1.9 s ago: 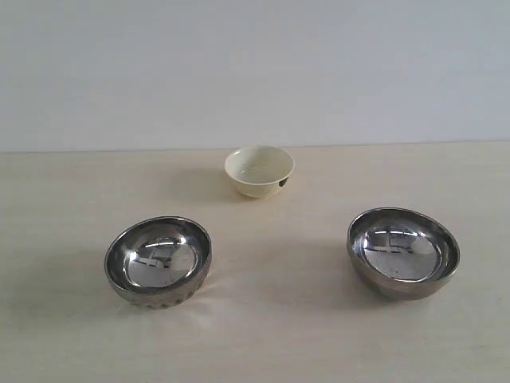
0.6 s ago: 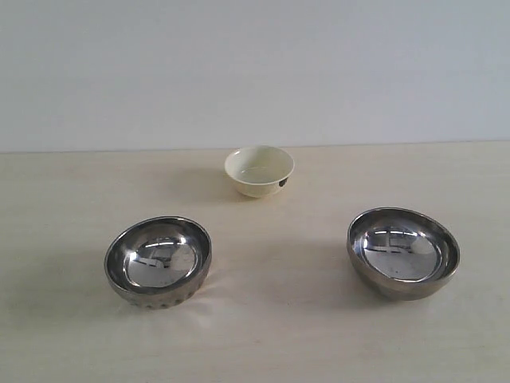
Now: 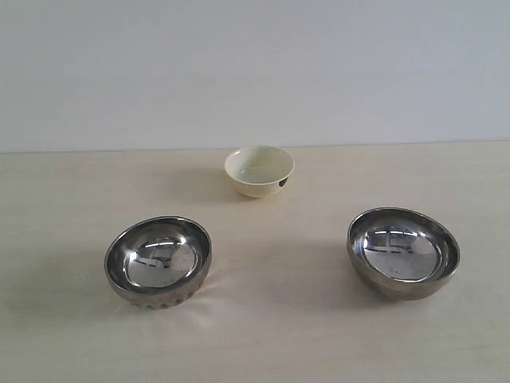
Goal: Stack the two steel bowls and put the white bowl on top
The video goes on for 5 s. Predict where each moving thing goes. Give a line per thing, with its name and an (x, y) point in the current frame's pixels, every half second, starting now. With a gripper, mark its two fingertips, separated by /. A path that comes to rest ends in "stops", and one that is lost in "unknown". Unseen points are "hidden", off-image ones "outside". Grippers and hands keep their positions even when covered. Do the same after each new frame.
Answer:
robot's right gripper: outside outside outside outside outside outside outside (465, 197)/outside (433, 237)/(481, 248) (434, 245)/(473, 254) (439, 259)/(460, 264)

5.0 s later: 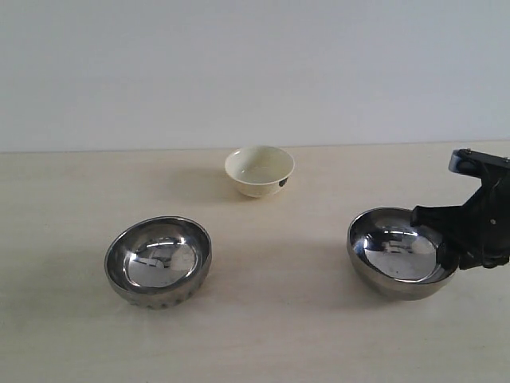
smooth steel bowl: (403, 253) (396, 239) (352, 227) (313, 230) (293, 242) (275, 253) stops
robot's right gripper: (439, 259)/(460, 264) (437, 257)/(437, 257) (402, 230)/(402, 230) (336, 240)/(337, 240) (331, 252)/(332, 252) (317, 261)/(318, 261) (299, 262)/(334, 270) (359, 227)/(401, 224) (303, 211)/(343, 193) (176, 284)/(209, 244) (123, 320)/(152, 276)

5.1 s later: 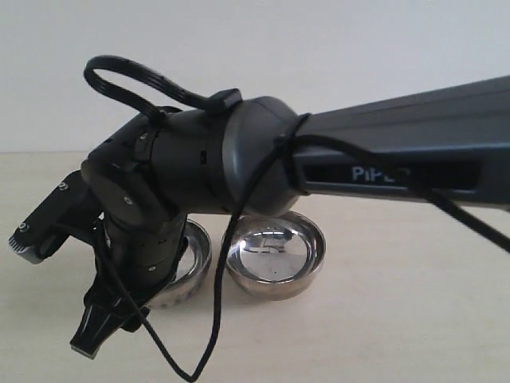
smooth steel bowl: (273, 254) (273, 254) (275, 254) (286, 254) (300, 255) (307, 255) stops
dimpled steel bowl: (158, 262) (158, 262) (160, 261) (176, 257) (192, 256) (191, 225) (217, 178) (262, 166) (297, 185) (307, 203) (311, 219)
robot's right gripper: (119, 323)/(147, 278) (130, 332)/(152, 287) (140, 304)/(163, 264) (152, 318)/(172, 281) (175, 305)/(175, 304) (155, 271)/(156, 271) (180, 219)/(180, 218) (219, 196)/(219, 196) (270, 226)/(270, 225) (268, 237)/(268, 237) (274, 254)/(274, 254)

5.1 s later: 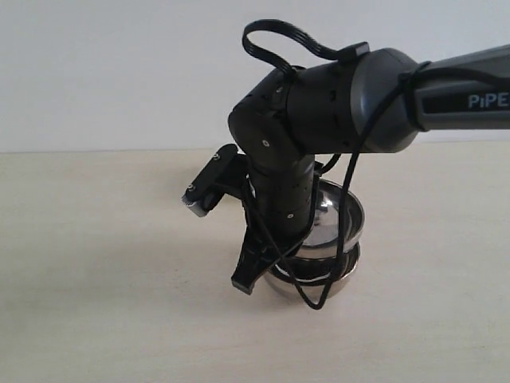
smooth steel bowl: (307, 255) (301, 257) (286, 261) stops
dimpled steel bowl: (312, 223) (300, 240) (285, 247) (286, 252) stops
robot's right gripper: (278, 257)/(278, 257) (271, 273)/(271, 273) (257, 282)/(257, 282) (255, 287)/(260, 279) (250, 250)/(255, 242) (250, 263)/(250, 263) (250, 249)/(250, 249) (301, 158)/(301, 158) (293, 128)/(317, 123) (273, 151)/(297, 149) (277, 161)/(300, 161)

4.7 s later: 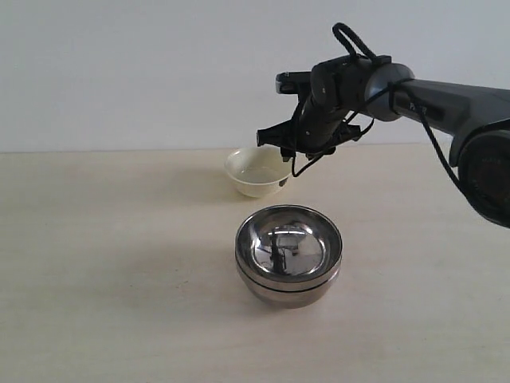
white bowl: (259, 171) (259, 171) (257, 173) (256, 165) (255, 153) (255, 129) (262, 139) (274, 171) (286, 204) (294, 212) (298, 205)
robot's right gripper: (284, 159)/(307, 157) (275, 161)/(298, 161) (285, 175)/(286, 175) (284, 155)/(284, 155) (284, 157)/(285, 157) (291, 119)/(291, 119) (281, 119)/(281, 119) (296, 141)/(296, 141) (319, 189)/(320, 189) (323, 212)/(324, 212) (331, 203)/(331, 203)

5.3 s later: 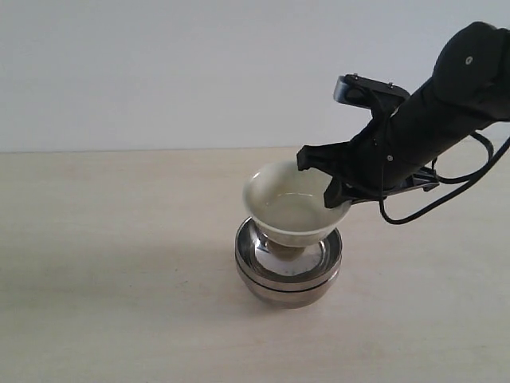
white bowl: (296, 203) (295, 217) (294, 224) (292, 228) (291, 231) (292, 232) (292, 239) (291, 246) stops
robot's right gripper: (328, 202)/(329, 202) (326, 216)/(326, 216) (327, 223)/(327, 223) (322, 226)/(322, 226) (322, 229)/(323, 229) (323, 227)/(323, 228) (323, 229)/(324, 229) (304, 224)/(342, 229) (323, 210)/(355, 211) (342, 222)/(342, 222) (347, 234)/(347, 234)

